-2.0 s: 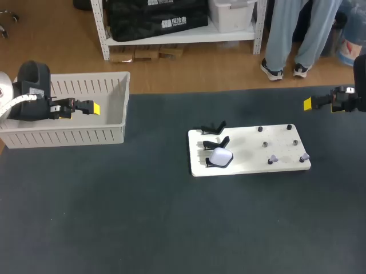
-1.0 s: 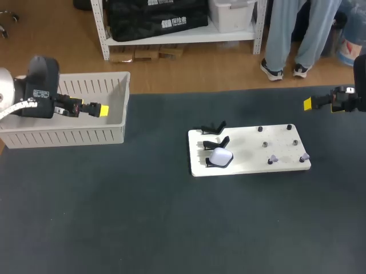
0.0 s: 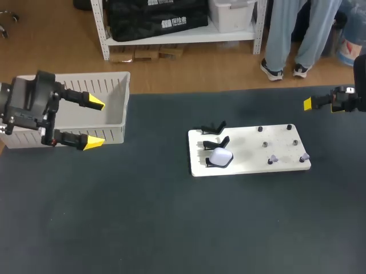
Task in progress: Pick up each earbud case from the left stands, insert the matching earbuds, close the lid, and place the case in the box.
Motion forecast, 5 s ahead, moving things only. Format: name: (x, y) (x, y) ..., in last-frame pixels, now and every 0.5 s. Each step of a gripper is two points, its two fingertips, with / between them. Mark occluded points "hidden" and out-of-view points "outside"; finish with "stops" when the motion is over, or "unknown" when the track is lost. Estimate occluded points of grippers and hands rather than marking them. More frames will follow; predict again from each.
robot's left gripper: (103, 107)/(103, 139) (139, 123)/(141, 153) (173, 136)/(174, 164) (185, 142)/(188, 168) (188, 143)/(190, 170) (193, 143)/(197, 168) (201, 142)/(206, 167) (209, 145)/(215, 170) (213, 146)/(219, 171) (213, 146)/(220, 171) (214, 149)/(220, 169)

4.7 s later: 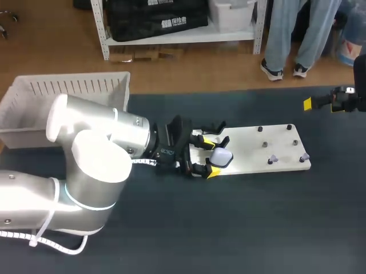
lavender earbud case: (221, 156) (221, 156) (221, 156) (221, 156) (220, 153) (217, 140) (219, 124) (235, 110) (243, 107) (242, 108) (238, 112)
robot's left gripper: (213, 147)/(219, 170) (215, 152)/(220, 167) (218, 153)/(221, 165) (218, 155)/(221, 164) (219, 156)/(220, 163) (213, 143)/(215, 150) (216, 124)/(218, 131) (232, 109)/(234, 116) (241, 106)/(243, 114) (241, 110)/(242, 117) (239, 115)/(239, 122)
robot's right gripper: (307, 107)/(333, 109) (307, 107)/(333, 109) (307, 107)/(333, 109) (307, 107)/(333, 109) (307, 107)/(333, 109) (307, 107)/(333, 109) (284, 114)/(309, 112) (260, 118)/(284, 113) (253, 118)/(275, 112) (252, 113)/(275, 108) (265, 111)/(288, 106)

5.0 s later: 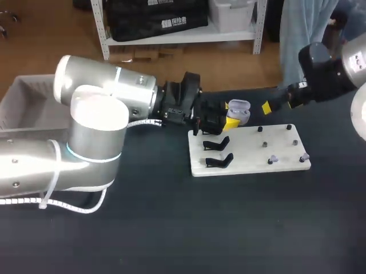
lavender earbud case: (238, 112) (226, 111) (224, 112) stops
lavender earbud: (305, 157) (305, 157) (305, 157) (305, 157) (305, 157) (305, 157) (305, 157) hidden hidden hidden (309, 139)
robot's left gripper: (239, 115)/(239, 122) (227, 113)/(228, 121) (222, 115)/(223, 123) stops
robot's right gripper: (265, 111)/(288, 106) (283, 126)/(311, 119) (300, 150)/(333, 143) (298, 153)/(334, 144) (295, 168)/(327, 157) (302, 163)/(320, 157) (302, 162)/(318, 157) (304, 162)/(315, 159) (304, 161)/(313, 159) (304, 157)/(309, 155) (306, 143)/(312, 142)

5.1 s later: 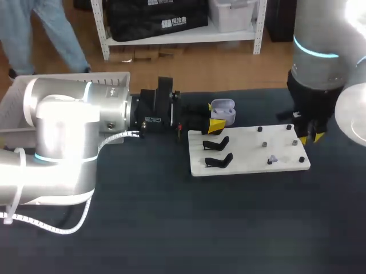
lavender earbud: (309, 139) (307, 130) (301, 130) (281, 124) (260, 115) (236, 101) (221, 100) (221, 105) stops
robot's right gripper: (307, 141)/(313, 140) (305, 131)/(312, 129) (300, 132)/(308, 132) (269, 125)/(276, 127) (261, 120)/(267, 123) (236, 102)/(242, 106) (223, 102)/(228, 105) (224, 107)/(229, 110) stops

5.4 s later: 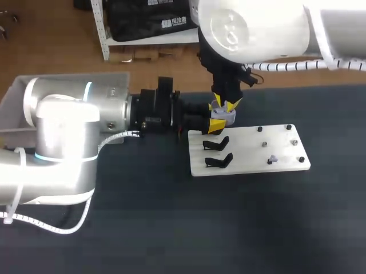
robot's right gripper: (227, 107)/(232, 110) (227, 106)/(233, 109) (228, 107)/(233, 110) (227, 110)/(232, 113) (226, 113)/(231, 117) (220, 106)/(233, 114) (222, 116)/(263, 129) (240, 122)/(284, 139) (241, 123)/(285, 139) (258, 146)/(299, 160) (265, 159)/(298, 172)

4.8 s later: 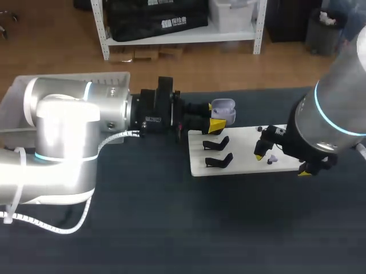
lavender earbud: (273, 159) (273, 159) (273, 159) (273, 159) (273, 159) (273, 159) (273, 159) (273, 159) (274, 153) (276, 145) (276, 141)
robot's right gripper: (263, 158)/(301, 171) (264, 159)/(294, 170) (268, 159)/(286, 167) (263, 161)/(284, 169) (266, 161)/(281, 166) (266, 159)/(279, 163) (268, 160)/(280, 164) (269, 162)/(278, 165) (270, 161)/(276, 163) (274, 155)/(281, 157) (272, 131)/(280, 132)

